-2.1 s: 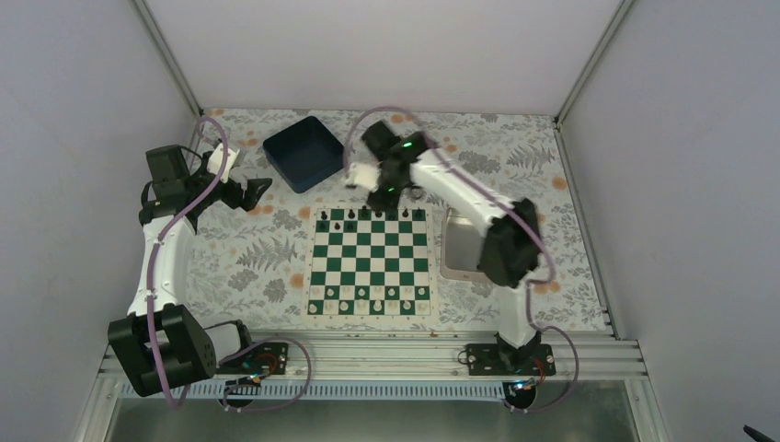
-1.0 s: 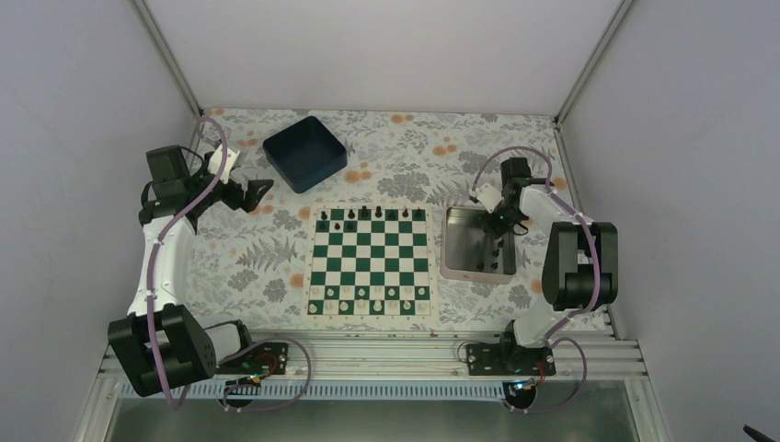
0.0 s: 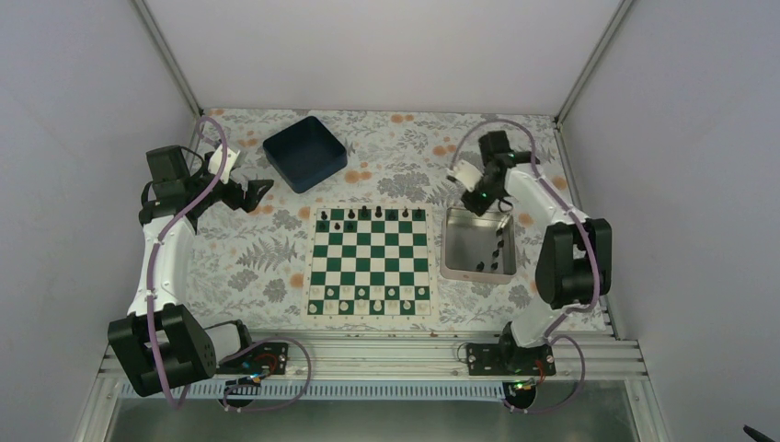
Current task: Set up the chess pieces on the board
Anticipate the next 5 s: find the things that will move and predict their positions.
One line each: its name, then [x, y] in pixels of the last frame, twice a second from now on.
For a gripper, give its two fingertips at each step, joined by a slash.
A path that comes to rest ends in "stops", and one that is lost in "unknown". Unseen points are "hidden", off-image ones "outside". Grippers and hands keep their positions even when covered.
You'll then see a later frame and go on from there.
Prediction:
robot's right gripper: [466, 206]/[468, 203] [378, 204]/[380, 201] [364, 231]/[365, 228] [364, 229]/[365, 225] [366, 227]/[369, 216] [476, 192]/[489, 178] [491, 242]/[504, 231] [492, 237]/[504, 226] [494, 235]/[500, 229] [492, 233]/[493, 231] [439, 186]/[440, 184]

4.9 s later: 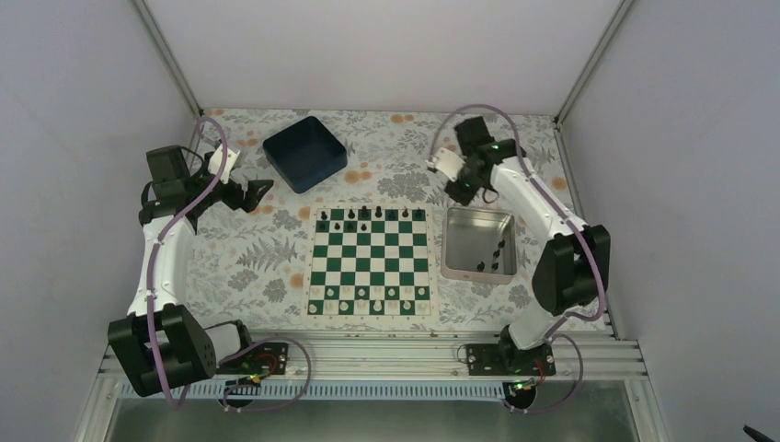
robot's right gripper: [454, 192]/[455, 191] [387, 208]/[388, 206] [377, 222]/[378, 221] [376, 223]/[376, 222] [375, 226]/[376, 224] [376, 225]/[380, 213] [475, 211]/[488, 198] [493, 243]/[505, 231] [499, 239]/[506, 233] [501, 247]/[507, 241] [501, 245]/[503, 243]

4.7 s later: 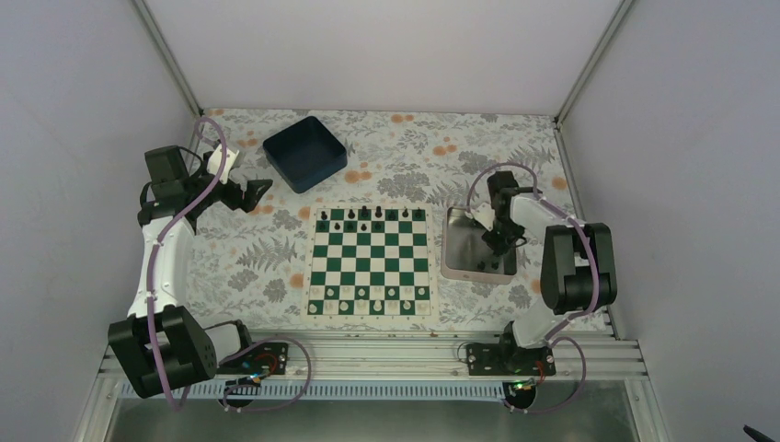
robot's right gripper: [500, 248]/[506, 242] [499, 240]/[501, 238] [430, 205]/[431, 203] [392, 214]/[392, 212] [388, 221]/[389, 219] [391, 227]/[392, 226] [392, 227]/[393, 225] [395, 226]/[398, 216] [489, 220]/[501, 208] [497, 252]/[508, 241] [496, 253]/[504, 246]

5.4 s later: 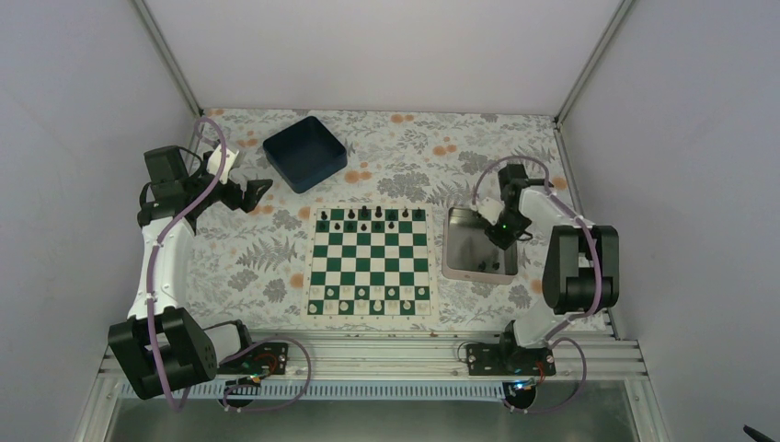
metal tin tray: [480, 244] [480, 244] [480, 244] [480, 244] [480, 244] [480, 244] [480, 244] [482, 245] [495, 250] [523, 262] [533, 266]
black chess piece: [481, 266] [481, 266] [481, 266] [481, 266] [481, 266] [481, 266] [481, 266] [483, 266] [493, 268] [514, 277] [520, 280]
black chess piece: [496, 265] [496, 265] hidden hidden hidden hidden [496, 265] [497, 265] [507, 271] [526, 286] [533, 291]
robot's right gripper: [498, 243]/[500, 242] [441, 201]/[442, 199] [410, 222]/[411, 220] [403, 225]/[404, 223] [403, 226]/[403, 225] [404, 221]/[410, 210] [456, 202]/[457, 201] [441, 219]/[441, 219] [464, 211]/[465, 211] [527, 219]/[528, 218] [528, 234]/[529, 233]

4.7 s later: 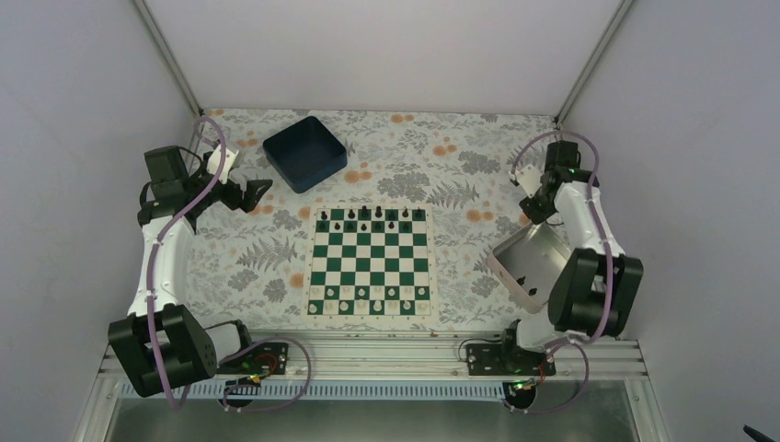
metal tin tray: [533, 266] [533, 266] [524, 255] [514, 243] [510, 236] [509, 233] [509, 230] [508, 229] [505, 236] [502, 242] [499, 249]
black chess piece: [520, 280] [520, 280] [508, 265] [493, 248] hidden hidden hidden [485, 227] hidden hidden hidden
black chess piece: [533, 291] [533, 291] [517, 277] [498, 261] [490, 252] [487, 246] [485, 240] [484, 241] [480, 250] [476, 260] [473, 268]
robot's left gripper: [242, 159]/[271, 182] [242, 159]/[271, 182] [242, 159]/[270, 181] [241, 160]/[270, 182] [240, 160]/[269, 181] [240, 160]/[269, 181] [240, 160]/[269, 181] [323, 136]/[342, 170] [414, 169]/[420, 206] [456, 170]/[461, 209] [462, 184]/[466, 223]
robot's right gripper: [536, 210]/[537, 209] [519, 247]/[520, 246] [489, 252]/[490, 252] [482, 216]/[482, 215] [494, 198]/[495, 197] [492, 209]/[502, 201] [483, 229]/[491, 220] [494, 218]/[505, 208] [503, 238]/[504, 238] [479, 257]/[480, 256] [467, 272]/[468, 271]

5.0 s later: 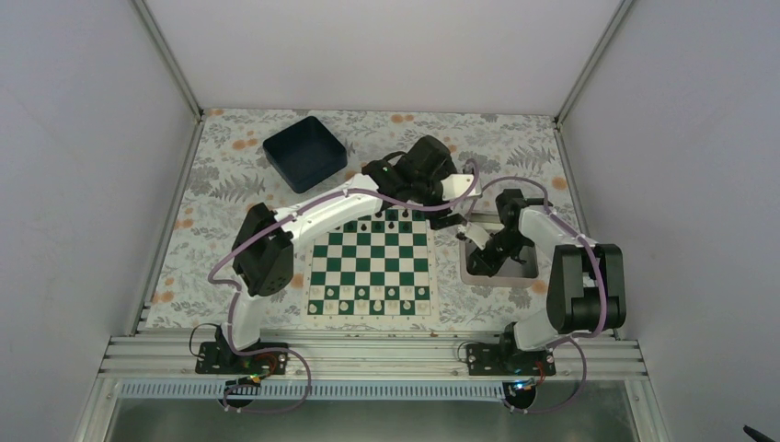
robot's left gripper: [462, 185]/[466, 223] [476, 191]/[480, 230] [495, 212]/[497, 245] [490, 240]/[490, 251] [478, 248]/[479, 260] [480, 244]/[480, 257] [476, 251]/[477, 263] [475, 252]/[475, 263] [476, 254]/[476, 266] [473, 248]/[472, 261] [470, 250]/[470, 260]
robot's right gripper: [467, 273]/[468, 271] [496, 251]/[508, 241] [536, 225]/[553, 220] [524, 230]/[544, 227] [522, 231]/[540, 228] [520, 232]/[538, 230] [519, 233]/[537, 231] stops

